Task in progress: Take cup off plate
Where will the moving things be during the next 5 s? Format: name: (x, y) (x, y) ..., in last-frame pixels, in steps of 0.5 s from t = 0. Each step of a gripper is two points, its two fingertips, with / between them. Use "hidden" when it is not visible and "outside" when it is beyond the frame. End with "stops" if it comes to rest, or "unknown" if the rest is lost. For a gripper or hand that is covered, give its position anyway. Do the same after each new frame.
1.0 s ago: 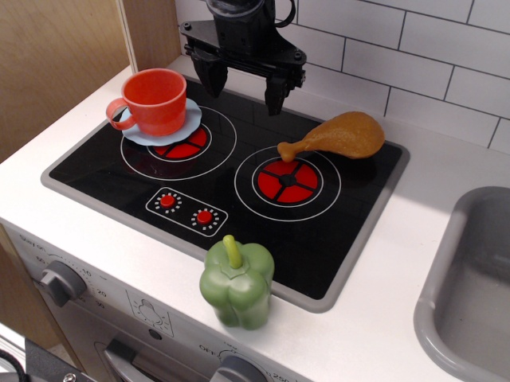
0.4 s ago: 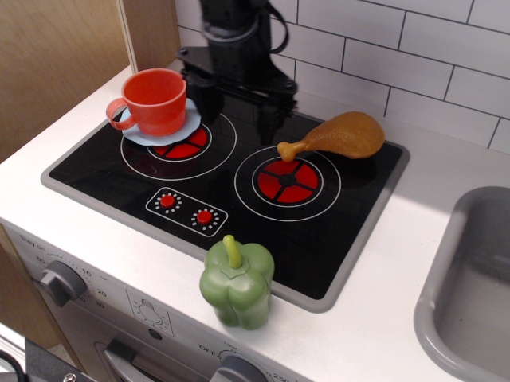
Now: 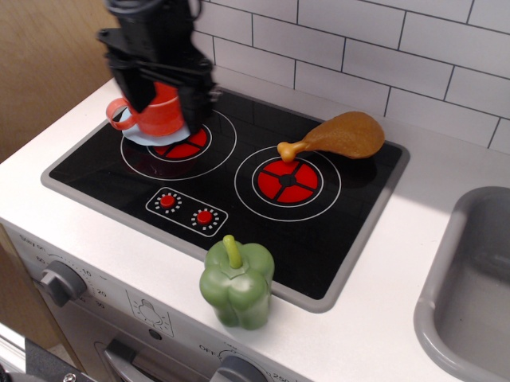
red plastic cup: (152, 103) (152, 103) (152, 103) (158, 100) (160, 100) (165, 78) (197, 107) (243, 164) (285, 177) (297, 170) (304, 166)
black robot gripper: (139, 111)/(194, 131) (70, 101)/(114, 128) (65, 103)/(109, 131) (104, 114)/(143, 141) (116, 131)/(134, 144) (122, 113)/(137, 123) (145, 140)/(159, 151) (190, 201)/(201, 209) (236, 218)/(249, 228) (227, 189)/(257, 218) (211, 131)/(261, 169)

